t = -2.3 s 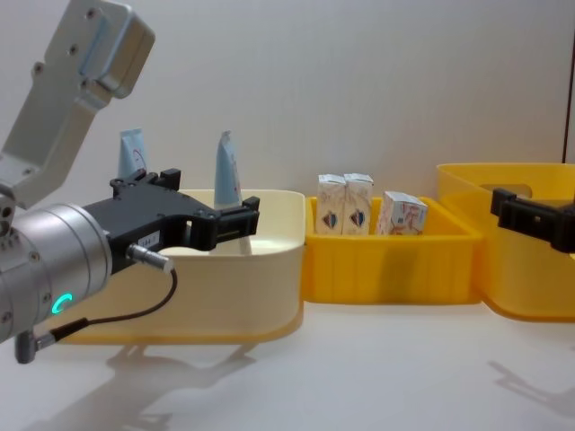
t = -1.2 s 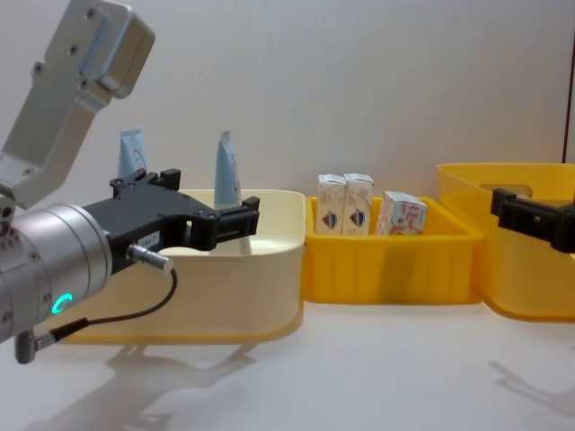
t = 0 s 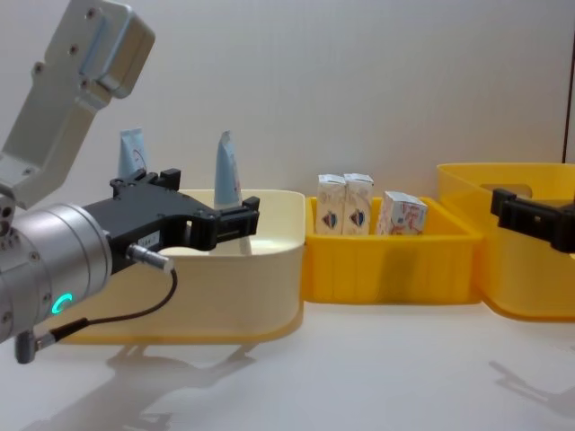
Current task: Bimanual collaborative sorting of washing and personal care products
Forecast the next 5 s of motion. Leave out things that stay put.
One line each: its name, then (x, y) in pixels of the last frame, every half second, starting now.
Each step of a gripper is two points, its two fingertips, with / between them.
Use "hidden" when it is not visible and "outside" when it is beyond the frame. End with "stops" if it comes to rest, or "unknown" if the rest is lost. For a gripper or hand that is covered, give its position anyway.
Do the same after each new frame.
right gripper: (497, 201)/(573, 196) (472, 177)/(554, 174) (434, 166)/(505, 167) (410, 170)/(473, 170) (397, 170)/(459, 169) (394, 169)/(456, 168) (385, 173)/(448, 172) (371, 174)/(440, 173) (366, 184)/(434, 182) (359, 196)/(427, 193) (357, 202)/(420, 200)

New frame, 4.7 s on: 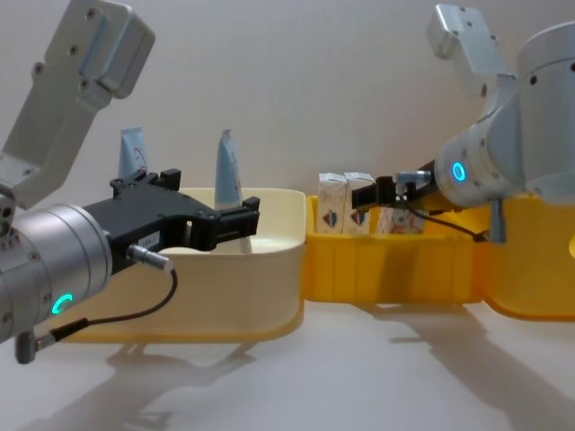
pink floral soap box: (398, 236) (394, 237) (390, 238) (389, 238) (389, 238) (389, 238) (385, 221) (389, 149) (449, 64) (508, 33) (519, 46)
right gripper: (356, 200)/(424, 198) (358, 203)/(418, 201) (365, 204)/(408, 203) (367, 204)/(405, 203) (367, 204)/(405, 203) (367, 204)/(405, 203) (362, 184)/(402, 184) (369, 106)/(409, 107) (429, 28)/(470, 29) (488, 0)/(531, 0) (485, 17)/(541, 17)

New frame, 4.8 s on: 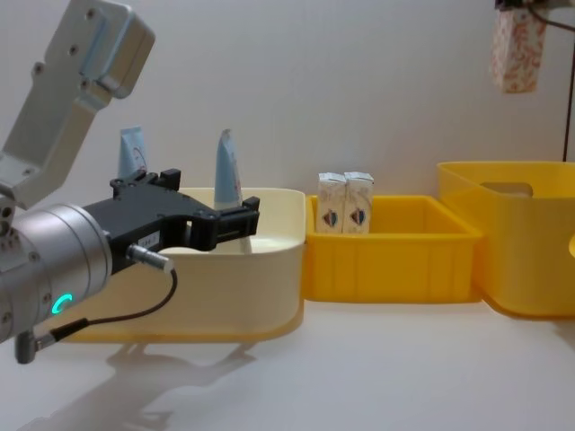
left gripper: (172, 180)/(252, 214) (172, 180)/(252, 214) (172, 180)/(252, 214) (178, 180)/(257, 214) (192, 182)/(269, 214) (192, 181)/(266, 210) (188, 179)/(259, 204) (184, 177)/(252, 199) (198, 166)/(265, 186) (212, 157)/(273, 175) (230, 158)/(266, 168)
right gripper: (499, 1)/(542, 1) (464, 41)/(540, 40) (453, 52)/(529, 51) (450, 56)/(526, 55) stops

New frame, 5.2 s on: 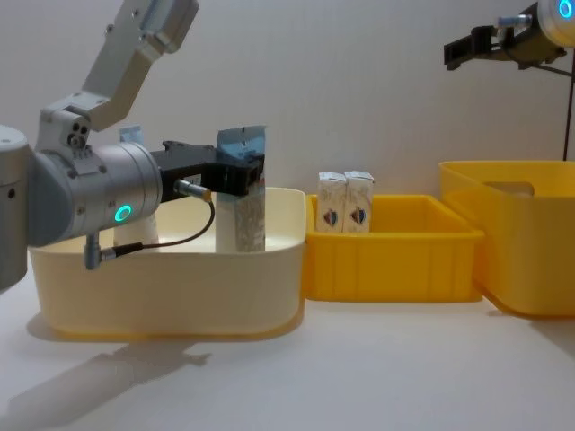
blue and white tube: (240, 210) (239, 210) (238, 205) (242, 159) (250, 87) (258, 14) (261, 0) stops
right gripper: (449, 57)/(526, 57) (449, 57)/(526, 57) (449, 57)/(526, 57) (441, 57)/(516, 55) (428, 57)/(499, 53) (415, 57)/(482, 52) (386, 64)/(447, 54) (352, 72)/(406, 57) (319, 81)/(366, 60) (294, 81)/(332, 56) (279, 73)/(313, 46)

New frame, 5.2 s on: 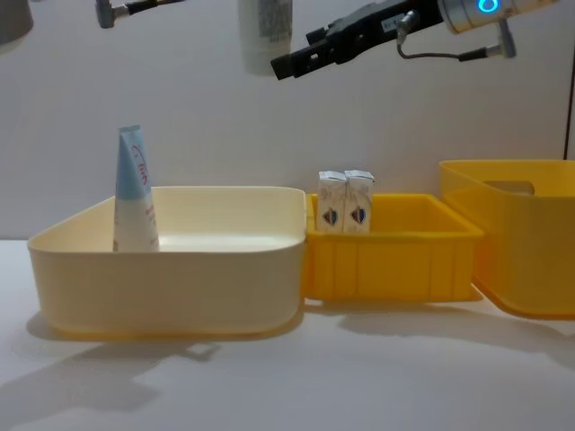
blue and white tube: (265, 0) (268, 0) (268, 0) (267, 0) (267, 0) (267, 0) (275, 0) (325, 0) (402, 0) (481, 0) (506, 56)
right gripper: (276, 68)/(310, 40) (250, 45)/(286, 19) (243, 34)/(269, 14) (240, 25)/(255, 14) (239, 23)/(252, 13) (239, 22)/(252, 12) (249, 23)/(261, 13) (301, 24)/(315, 14) (380, 29)/(396, 19) (460, 36)/(479, 26) (487, 73)/(518, 65)

